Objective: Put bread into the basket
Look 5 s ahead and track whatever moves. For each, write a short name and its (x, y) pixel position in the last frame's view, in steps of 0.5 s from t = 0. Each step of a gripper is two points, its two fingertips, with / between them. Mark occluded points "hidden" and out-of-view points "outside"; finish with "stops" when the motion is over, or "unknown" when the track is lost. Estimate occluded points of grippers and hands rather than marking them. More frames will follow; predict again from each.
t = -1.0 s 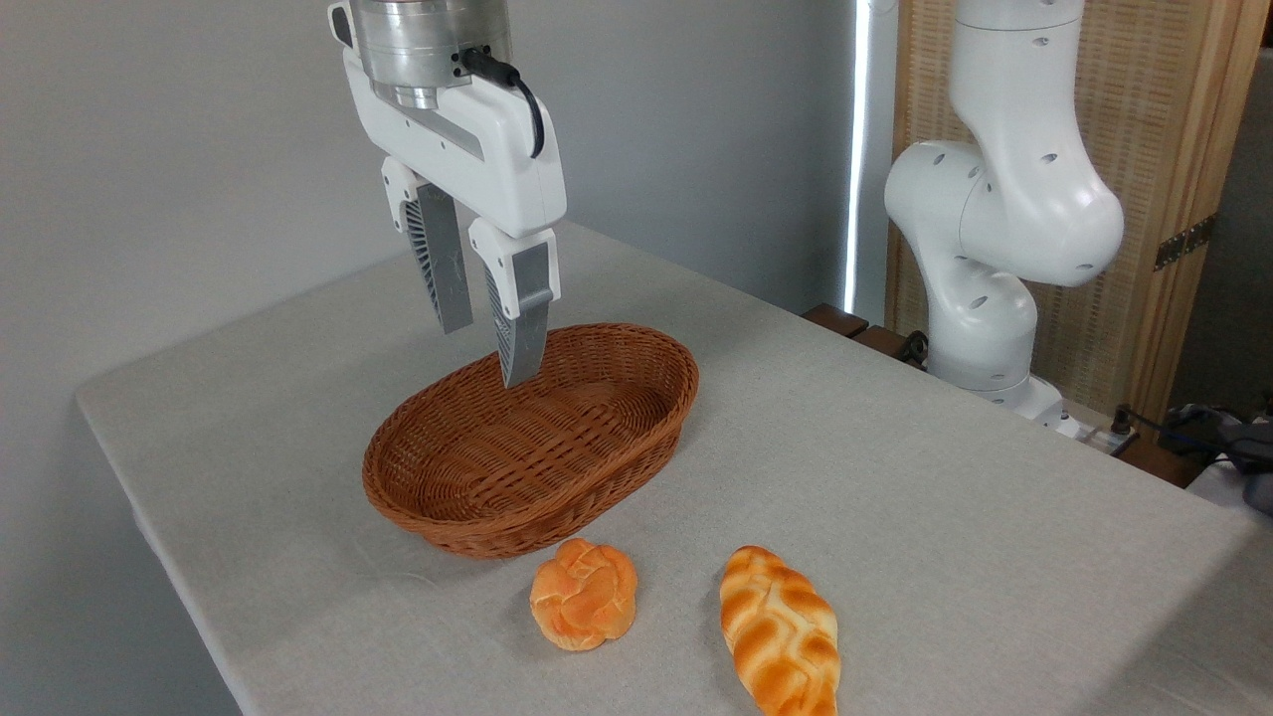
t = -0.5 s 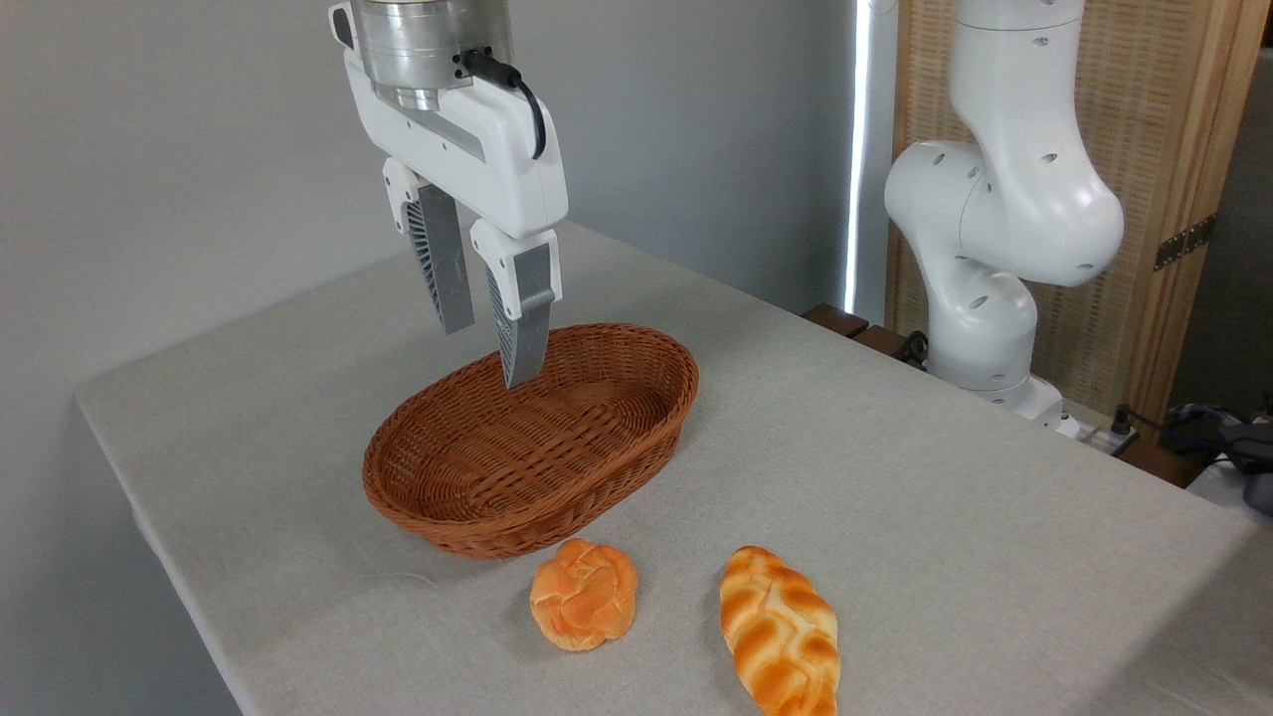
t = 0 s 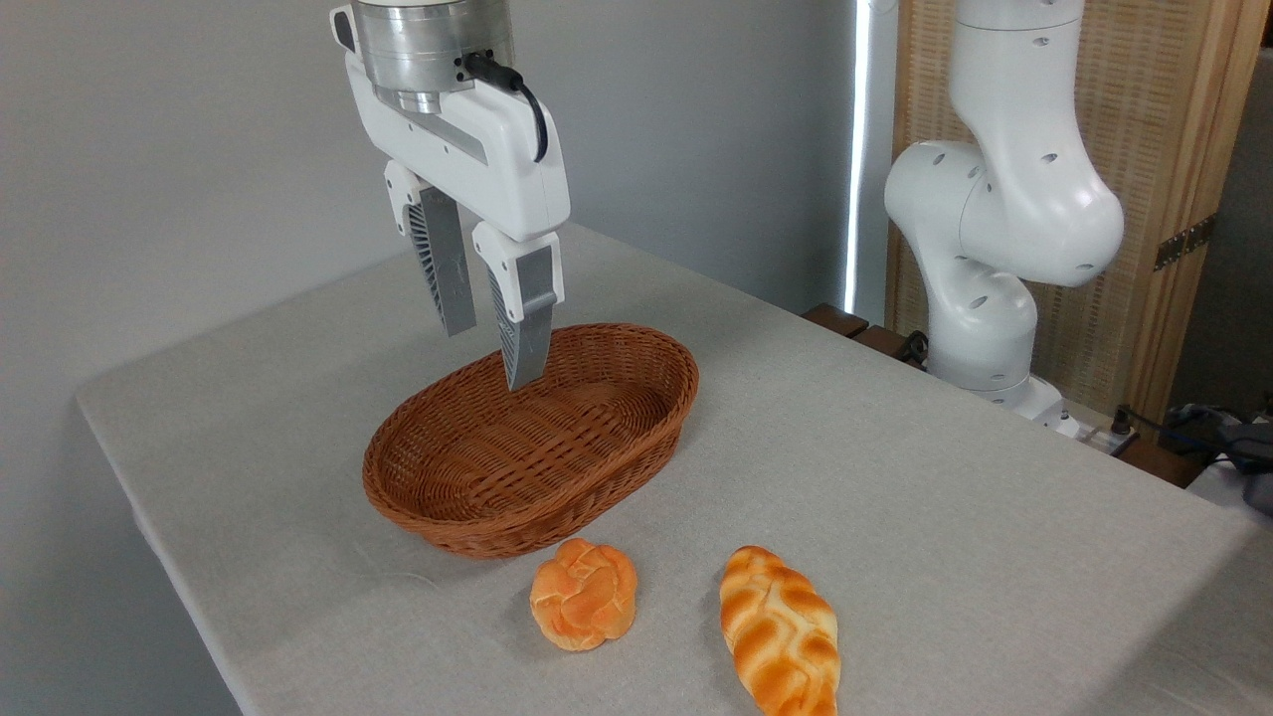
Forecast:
robot gripper: (523, 384)/(461, 332) (549, 398)/(479, 344) (569, 434)/(496, 382) (580, 500)/(534, 437) (589, 564)/(576, 492) (590, 610)/(622, 534) (586, 625)/(644, 552) (578, 623)/(646, 554) (572, 626)/(641, 557) stops

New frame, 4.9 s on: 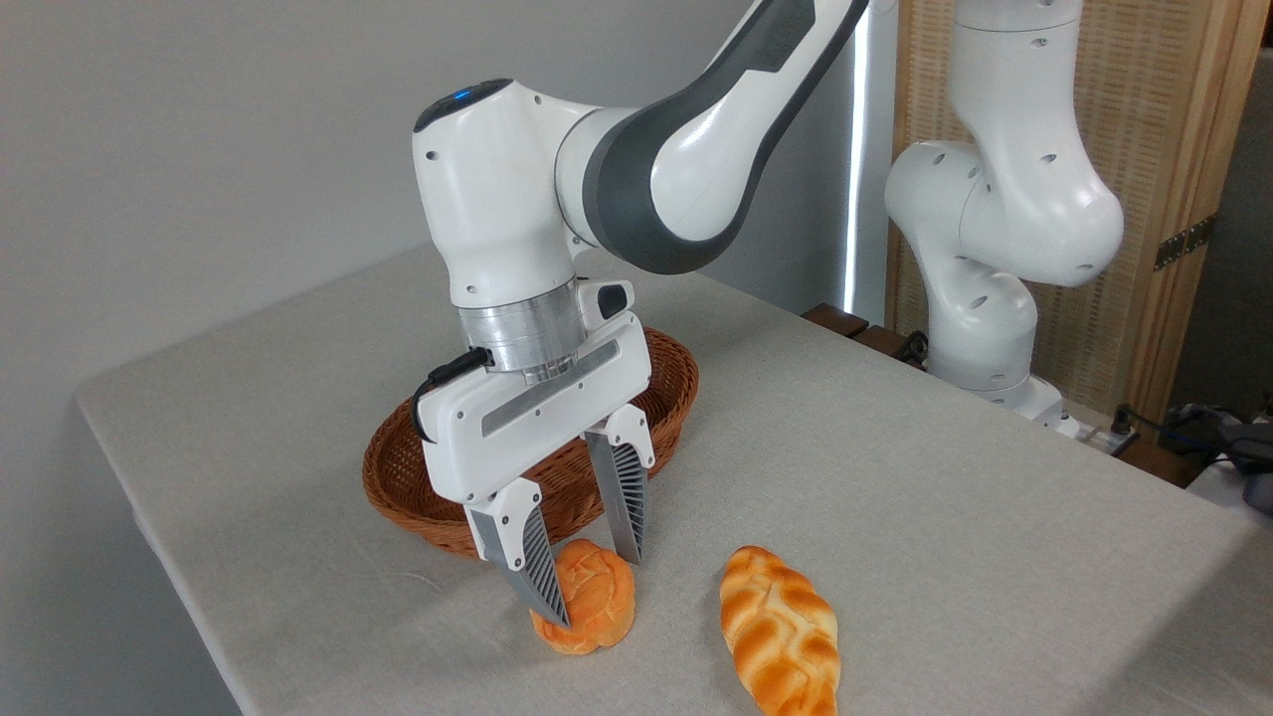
round knotted bread roll: (581, 597) (584, 597) (585, 601) (563, 595) (573, 539) (524, 446) (475, 408) (460, 418) (463, 422) (470, 434) (473, 442)
robot gripper: (565, 629)/(634, 561) (572, 623)/(629, 566) (585, 607)/(615, 577) (565, 595)/(595, 565) (581, 535)/(595, 509) (542, 439)/(533, 418) (495, 401)/(483, 383) (478, 413)/(466, 395) (483, 418)/(469, 400) (487, 423)/(466, 395) (495, 418)/(465, 381)

